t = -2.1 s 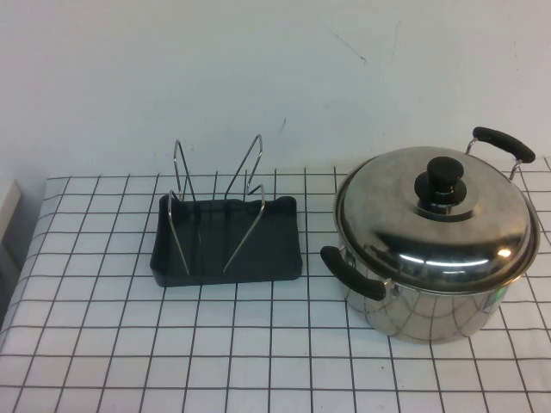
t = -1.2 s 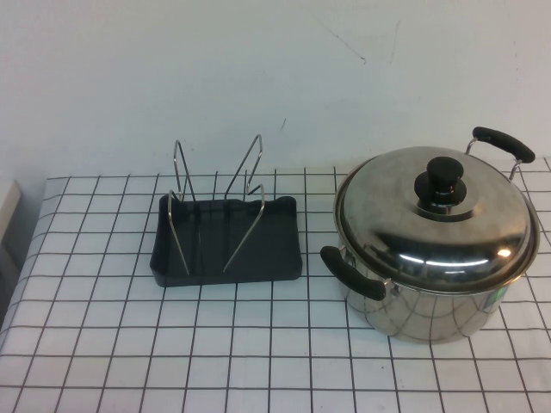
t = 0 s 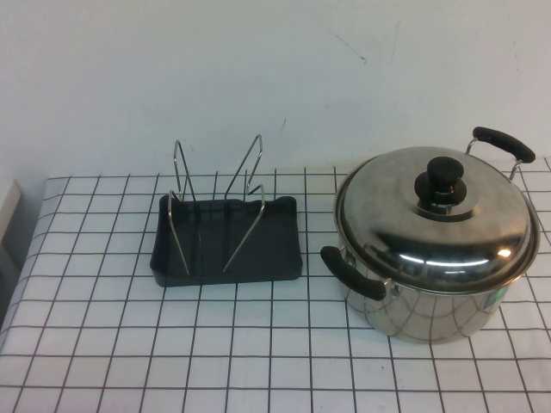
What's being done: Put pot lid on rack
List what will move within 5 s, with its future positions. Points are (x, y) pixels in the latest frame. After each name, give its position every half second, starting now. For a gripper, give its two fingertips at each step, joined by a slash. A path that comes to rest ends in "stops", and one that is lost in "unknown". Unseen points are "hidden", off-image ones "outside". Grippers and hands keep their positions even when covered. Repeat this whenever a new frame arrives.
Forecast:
steel pot lid with black knob: (437, 215) (437, 215) (437, 215) (437, 215) (437, 215) (437, 215) (437, 215) (437, 215) (437, 215) (437, 215) (423, 215)
robot's left gripper: outside outside outside outside outside outside outside outside outside outside (3, 290)/(3, 290)
robot's right gripper: outside outside outside outside outside outside outside outside (485, 142)/(485, 142) (414, 149)/(447, 124) (415, 165)/(437, 152)

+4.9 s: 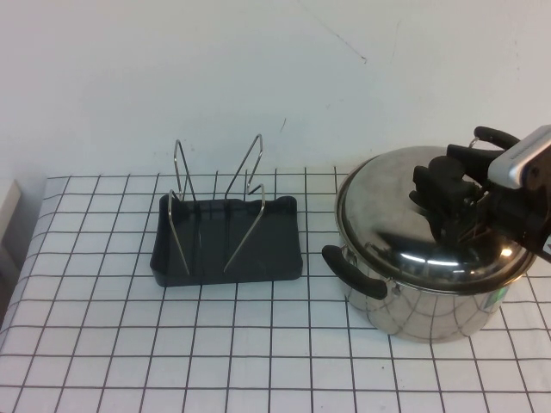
steel pot lid with black knob: (437, 215) (365, 215) (292, 216) (224, 249) (157, 291) (117, 289) (174, 158) (209, 118) (215, 153) (216, 182) (216, 182)
robot's left gripper: (3, 290)/(3, 290) (3, 289)/(3, 289) (81, 316)/(47, 290) (103, 330)/(58, 299) (85, 318)/(72, 313) (68, 274)/(65, 273) (202, 26)/(203, 24) (259, 75)/(260, 73) (262, 108)/(263, 107) (257, 135)/(274, 122) (217, 110)/(243, 110)
robot's right gripper: (413, 167)/(441, 150) (433, 130)/(458, 119) (306, 126)/(328, 96) (158, 225)/(182, 175) (139, 247)/(164, 200) (146, 193)/(192, 117) outside outside outside outside outside

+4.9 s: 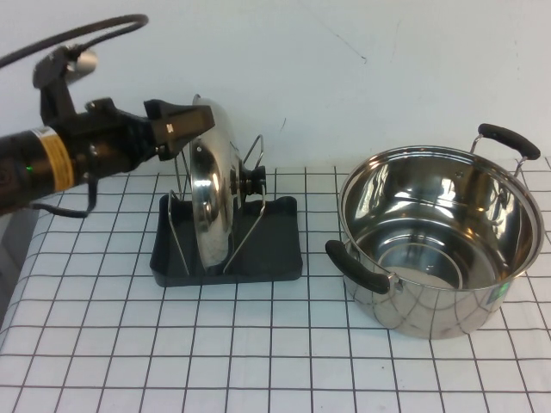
robot's left gripper: (216, 123)/(245, 115) (133, 12)/(135, 13) outside (94, 226)/(94, 226) (138, 344)/(138, 344) (134, 339)/(134, 339) (93, 372)/(94, 372) (12, 377)/(12, 377) outside outside outside

